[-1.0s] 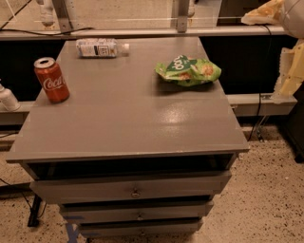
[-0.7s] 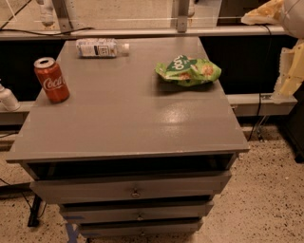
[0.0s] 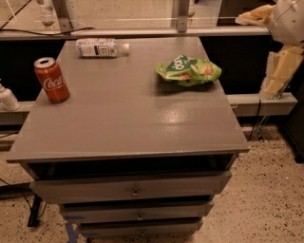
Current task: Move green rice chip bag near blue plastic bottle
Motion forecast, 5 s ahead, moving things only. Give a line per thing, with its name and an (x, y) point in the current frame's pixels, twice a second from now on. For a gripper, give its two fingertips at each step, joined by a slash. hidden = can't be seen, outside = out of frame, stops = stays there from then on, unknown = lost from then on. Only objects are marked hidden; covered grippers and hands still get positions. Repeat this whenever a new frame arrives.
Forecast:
green rice chip bag: (188, 71) (188, 71) (188, 71) (188, 71) (183, 68) (177, 61) (171, 51) (169, 47) (163, 40) (161, 38) (156, 35)
robot gripper: (263, 96)/(237, 20) (238, 89)/(226, 22) (215, 87)/(214, 29) (201, 89)/(203, 45) (191, 82)/(194, 52) (184, 69)/(186, 50) (177, 56)/(179, 39) (175, 52)/(177, 36) (169, 43)/(171, 29) (167, 41)/(168, 29) (162, 38)/(163, 26)

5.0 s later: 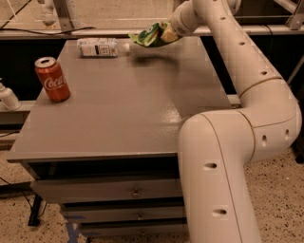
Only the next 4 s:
green rice chip bag: (156, 35) (149, 32) (145, 33) (145, 36) (143, 38) (142, 40) (142, 42) (142, 44) (141, 45)
robot gripper: (162, 38)/(163, 26) (155, 35)/(157, 23) (152, 36)/(154, 24) (151, 39)/(152, 27) (148, 41)/(150, 28) (146, 44)/(152, 26) (150, 48)/(161, 20) (153, 53)/(171, 15) (171, 50)/(189, 10)

